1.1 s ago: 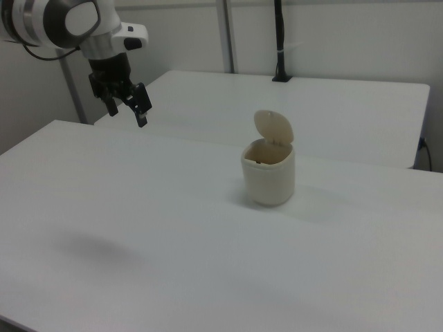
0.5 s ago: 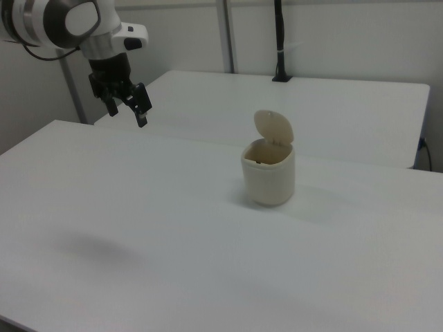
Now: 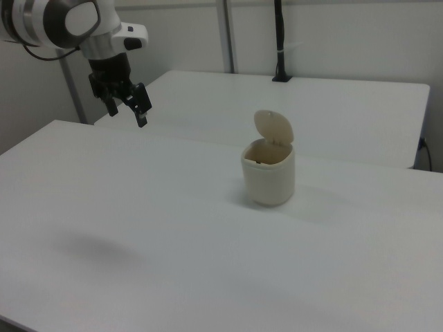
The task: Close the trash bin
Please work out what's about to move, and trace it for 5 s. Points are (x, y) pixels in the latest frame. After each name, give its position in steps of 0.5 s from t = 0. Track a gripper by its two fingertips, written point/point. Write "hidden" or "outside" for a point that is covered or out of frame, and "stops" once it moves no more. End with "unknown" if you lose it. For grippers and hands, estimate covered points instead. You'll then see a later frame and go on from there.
cream trash bin lid: (273, 127) (273, 127) (273, 127) (273, 127) (273, 127) (273, 127) (274, 127) (274, 127) (273, 130) (271, 135) (268, 141)
gripper: (143, 125)/(117, 115) (146, 125)/(120, 116) (168, 118)/(147, 106) (204, 97)/(200, 89) (235, 79)/(235, 79) (260, 85)/(260, 84) (265, 95)/(265, 94) (270, 106)/(270, 106) (271, 110)/(271, 110) (267, 125)/(267, 125) (265, 141)/(265, 141)

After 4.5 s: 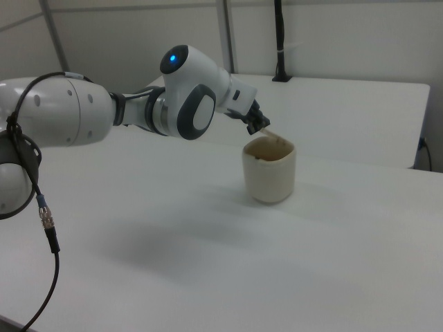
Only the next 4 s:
cream trash bin lid: (271, 135) (269, 140) (266, 146) (264, 151) stops
gripper: (268, 123)/(268, 123) (265, 141)/(265, 141) (256, 147)/(256, 147) (249, 153)/(249, 153) (249, 155)/(249, 155) (249, 153)/(248, 153) (210, 129)/(209, 126) (165, 119)/(155, 103) (149, 117)/(129, 105)

